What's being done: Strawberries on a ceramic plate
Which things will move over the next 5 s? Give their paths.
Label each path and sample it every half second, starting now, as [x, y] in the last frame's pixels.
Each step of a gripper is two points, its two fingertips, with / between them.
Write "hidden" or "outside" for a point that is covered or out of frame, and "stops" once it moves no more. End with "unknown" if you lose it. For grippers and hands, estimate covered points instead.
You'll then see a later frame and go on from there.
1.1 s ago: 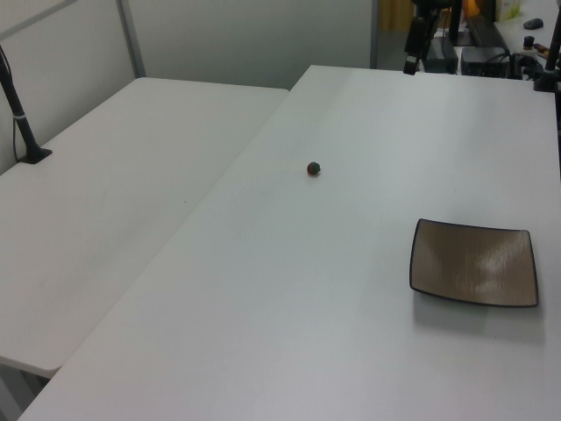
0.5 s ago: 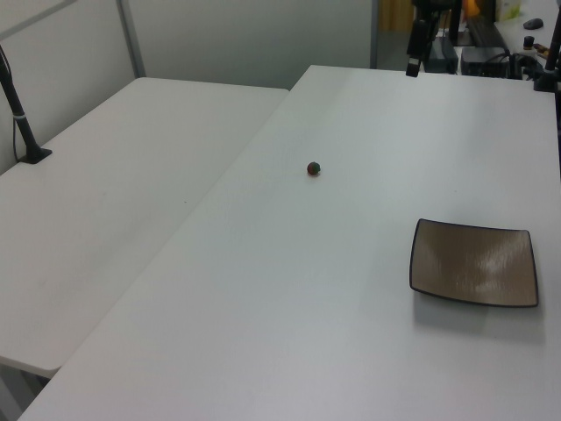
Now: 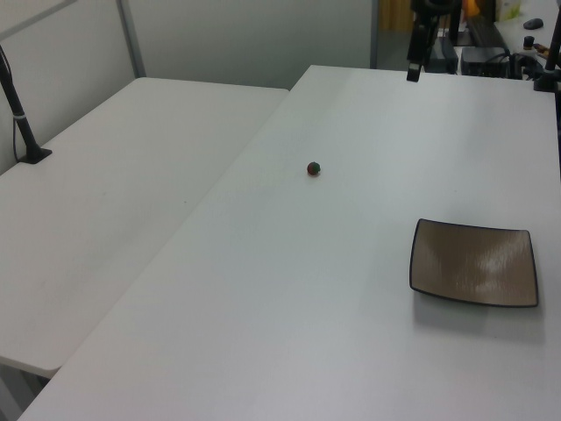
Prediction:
small red and green strawberry: [314, 168] [314, 168] [314, 168] [314, 168] [314, 168] [314, 168] [313, 168] [314, 154] [343, 129] [393, 112] [436, 131]
gripper: [422, 67]/[413, 82] [396, 86]/[387, 103] [361, 105]/[349, 121] [336, 123]/[323, 140] [326, 141]/[313, 157] [320, 155]/[308, 173] [311, 165]/[307, 171] [309, 153]/[305, 159] [339, 124]/[335, 130] [389, 110]/[387, 116] [433, 131]/[433, 137]

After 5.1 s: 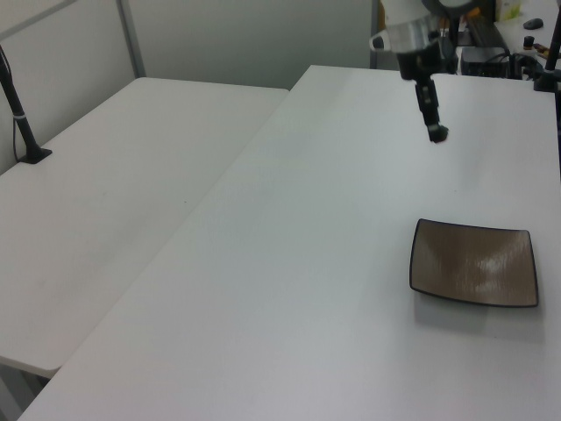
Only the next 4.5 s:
small red and green strawberry: [440, 133] [467, 176] [476, 213] [470, 247] [468, 261] [464, 268] stops
gripper: [436, 135]/[437, 141] [462, 178]/[466, 184] [470, 216]/[473, 224] [465, 247]/[467, 256] [463, 258]/[466, 269] [451, 234]/[454, 262] [413, 148]/[406, 171] [414, 77]/[398, 93] [414, 69]/[405, 86] [412, 70]/[404, 87]

